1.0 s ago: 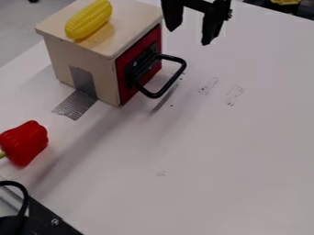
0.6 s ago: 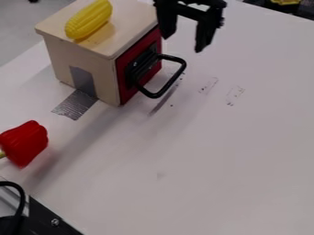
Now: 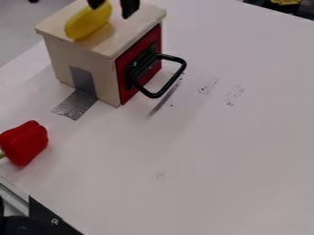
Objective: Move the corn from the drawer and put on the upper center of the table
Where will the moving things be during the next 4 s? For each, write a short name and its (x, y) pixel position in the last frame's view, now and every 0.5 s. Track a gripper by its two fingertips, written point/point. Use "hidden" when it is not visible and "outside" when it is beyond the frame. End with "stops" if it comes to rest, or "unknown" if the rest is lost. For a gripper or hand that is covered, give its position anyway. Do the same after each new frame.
yellow corn cob: (89, 19) (89, 19) (91, 20) (130, 13) (192, 0) (226, 26) (236, 52) (242, 64) (243, 66)
black robot gripper: (94, 8)/(125, 19) (56, 9)/(86, 18) (66, 32)/(92, 39) (113, 27)/(135, 34) (177, 13)/(199, 21) (209, 39)/(230, 47) (219, 62)/(239, 71) (224, 67)/(248, 78) (228, 44)/(258, 57)

